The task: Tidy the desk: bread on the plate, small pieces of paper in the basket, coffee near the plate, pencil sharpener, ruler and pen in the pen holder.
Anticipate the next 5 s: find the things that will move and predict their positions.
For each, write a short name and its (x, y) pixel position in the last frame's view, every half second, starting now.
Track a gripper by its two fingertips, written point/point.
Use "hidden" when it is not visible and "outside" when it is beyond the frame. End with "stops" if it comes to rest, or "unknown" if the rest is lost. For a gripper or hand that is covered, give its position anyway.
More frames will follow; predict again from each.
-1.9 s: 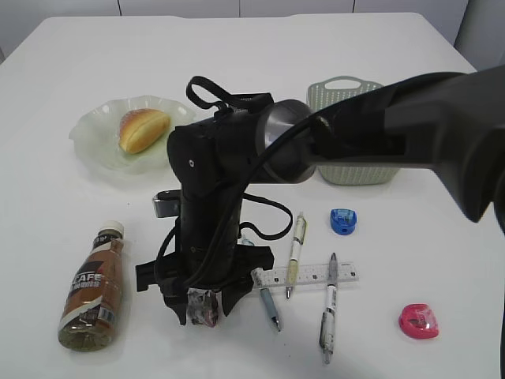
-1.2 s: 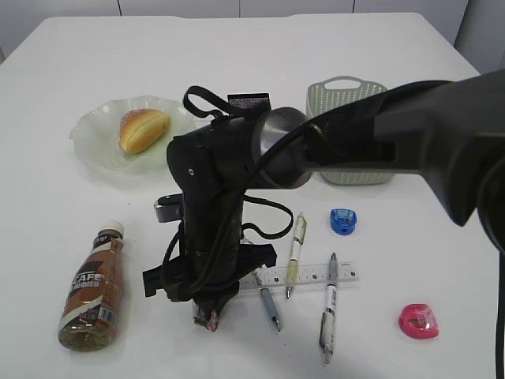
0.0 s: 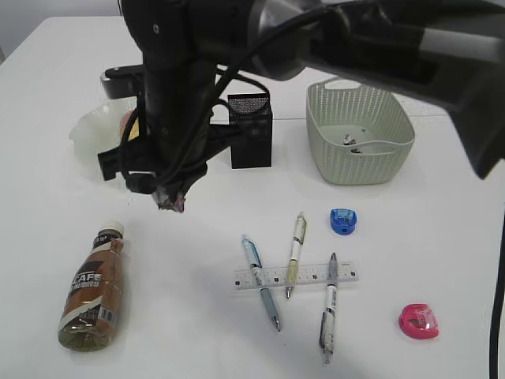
crumpled paper piece: (170, 193) (268, 106) (369, 64) (370, 102) (361, 95) hidden hidden hidden hidden hidden hidden
robot's left gripper: outside outside outside outside outside outside outside outside outside outside outside/(37, 215)
robot's right gripper: (175, 194)/(177, 193) (260, 98)/(261, 97) (391, 63)/(392, 63) (376, 109)/(377, 109) (360, 97)/(378, 96) (356, 107)/(389, 104) (390, 43)/(429, 35) (498, 34)/outside outside outside outside

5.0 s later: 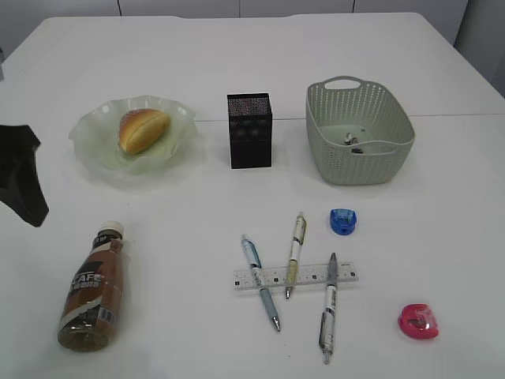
brown coffee bottle: (93, 290) (93, 290) (94, 290) (97, 292) (93, 296) (86, 301) (76, 310) (59, 295) (41, 278) (24, 255) (5, 170)
robot's left gripper: outside/(37, 215) (43, 236)/(94, 227) (66, 252)/(113, 243) (90, 271)/(135, 265) (103, 272)/(146, 268) (94, 277)/(124, 277) (88, 289)/(108, 290) (69, 296)/(89, 298) (60, 267)/(80, 270) (25, 232)/(46, 233) outside

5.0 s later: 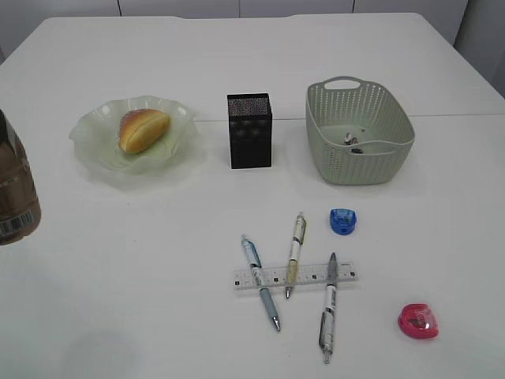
brown coffee bottle: (4, 163) (41, 105) (87, 167) (102, 174) (112, 171) (116, 171) (118, 171) stops
robot's left gripper: outside (27, 80)/(47, 83) (84, 157)/(101, 158) (109, 146)/(125, 148) (113, 157)/(128, 158) (106, 156)/(134, 159) (110, 147)/(140, 150) (96, 116)/(128, 118) (69, 61)/(105, 62) (20, 79)/(60, 80) outside

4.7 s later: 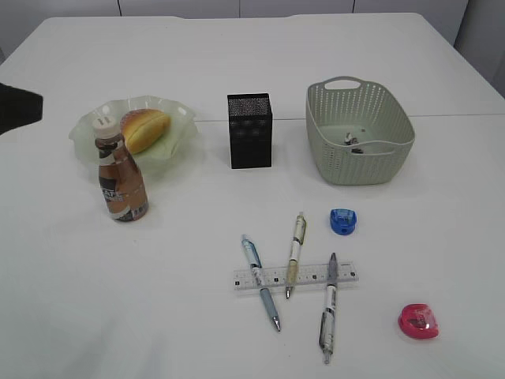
robot's left gripper: outside/(34, 108) outside outside outside stops
robot's right gripper: outside outside outside (472, 288)/outside (446, 264)/(489, 272) (413, 300)/(467, 309) (402, 303)/(449, 310) (396, 314)/(442, 314) (406, 321)/(453, 318) (402, 319)/(449, 317) (401, 324)/(448, 322)

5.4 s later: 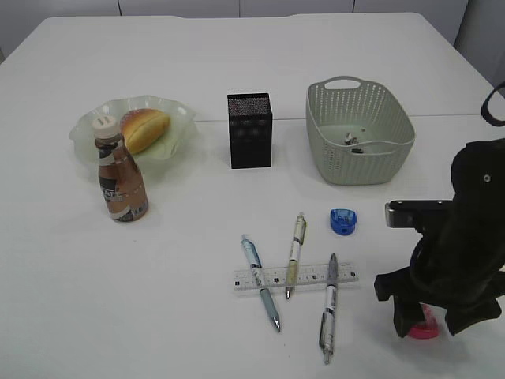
pink pencil sharpener: (419, 321) (419, 321) (419, 321) (419, 321) (420, 321) (421, 321) (424, 312) (428, 299) (433, 287) (399, 178) (353, 93)
robot's right gripper: (402, 334)/(448, 331) (395, 320)/(440, 318) (396, 326)/(441, 324) (397, 331)/(442, 329) (396, 331)/(441, 329) (403, 330)/(434, 329) (414, 345)/(446, 343) (421, 332)/(452, 327) (417, 307)/(449, 301) (380, 190)/(405, 181) (334, 88)/(361, 85)

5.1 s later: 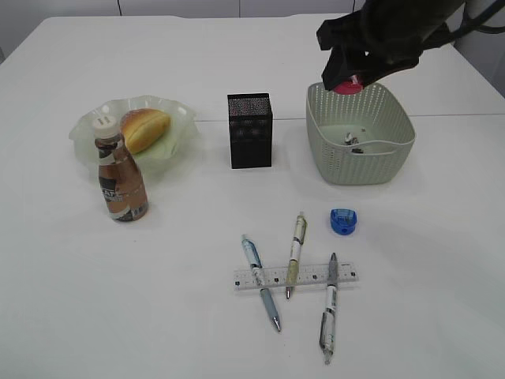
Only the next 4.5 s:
robot's right gripper: (329, 85)/(355, 83) (296, 69)/(320, 69) (245, 69)/(266, 66) (239, 81)/(260, 76) (237, 89)/(257, 84) (237, 91)/(257, 86) (237, 94)/(258, 89) (236, 94)/(258, 88) (234, 96)/(260, 90) (235, 89)/(261, 82)

